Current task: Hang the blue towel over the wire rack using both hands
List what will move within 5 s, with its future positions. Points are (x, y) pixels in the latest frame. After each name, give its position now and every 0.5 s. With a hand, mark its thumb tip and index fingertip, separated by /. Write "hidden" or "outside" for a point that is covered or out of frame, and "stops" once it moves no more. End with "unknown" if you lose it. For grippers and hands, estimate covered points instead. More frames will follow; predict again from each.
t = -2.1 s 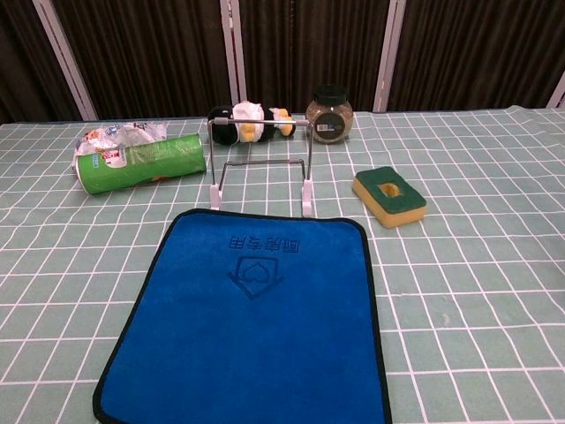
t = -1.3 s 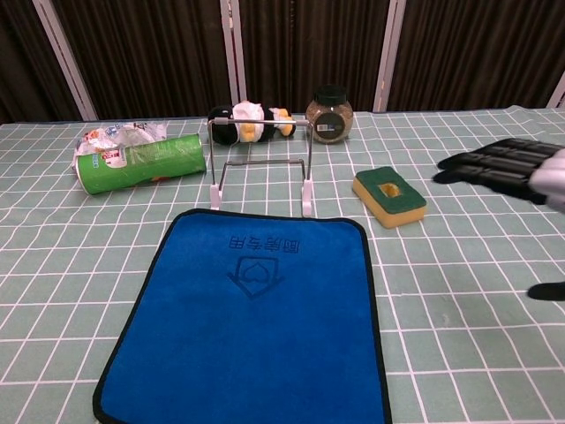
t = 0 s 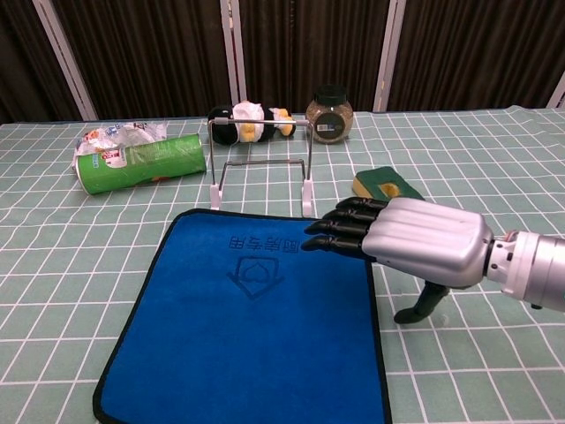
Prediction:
left robot hand: outside outside outside outside outside outside outside outside (57, 246)/(109, 186) (129, 294)/(175, 254) (133, 305)/(176, 267)
right robot hand: (395, 318)/(302, 246) (381, 322)/(287, 253) (367, 317)/(276, 245) (364, 317)/(273, 247) (363, 314)/(280, 257) (349, 307)/(290, 273) (344, 302)/(326, 291) (341, 300)/(332, 295) (340, 293)/(331, 287) (343, 290)/(335, 284) (348, 291)/(339, 285)

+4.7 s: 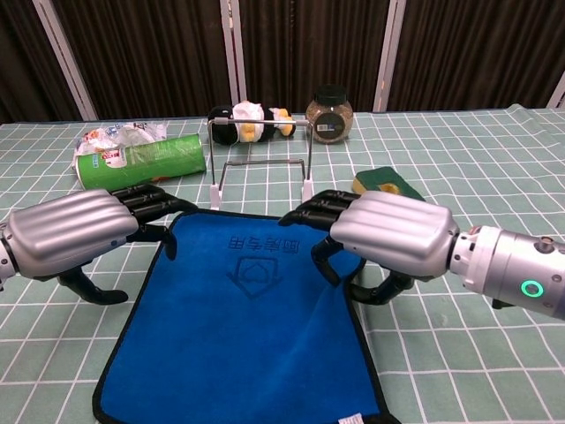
blue towel: (249, 322) (250, 322) (251, 322) (252, 323) (251, 321) (244, 261) (234, 142) (228, 91) (231, 112) (236, 139) (241, 149)
left robot hand: (126, 297)/(171, 258) (137, 310)/(179, 273) (147, 303)/(185, 275) (154, 298)/(179, 282) (157, 281)/(169, 272) (155, 197)/(170, 182) (147, 69)/(164, 52) (147, 19)/(160, 5) (147, 54)/(159, 35) (145, 92)/(159, 74) (151, 109)/(166, 92)
right robot hand: (345, 290)/(337, 284) (350, 291)/(341, 285) (348, 292)/(340, 286) (348, 293)/(339, 287) (343, 283)/(333, 277) (326, 201)/(311, 190) (308, 62)/(290, 52) (306, 17)/(290, 10) (320, 62)/(305, 49) (327, 102)/(315, 89) (332, 113)/(320, 101)

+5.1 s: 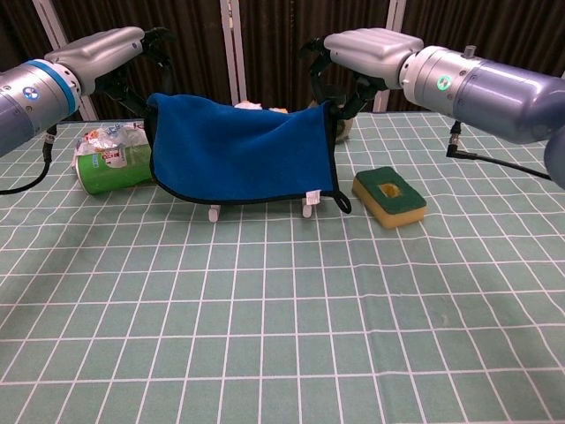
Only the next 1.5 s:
left robot hand: (153, 113)/(168, 95) (157, 125)/(176, 106) (155, 137)/(174, 80) (87, 125)/(100, 49)
right robot hand: (333, 115)/(321, 103) (339, 127)/(330, 114) (354, 142)/(323, 103) (399, 141)/(358, 69)

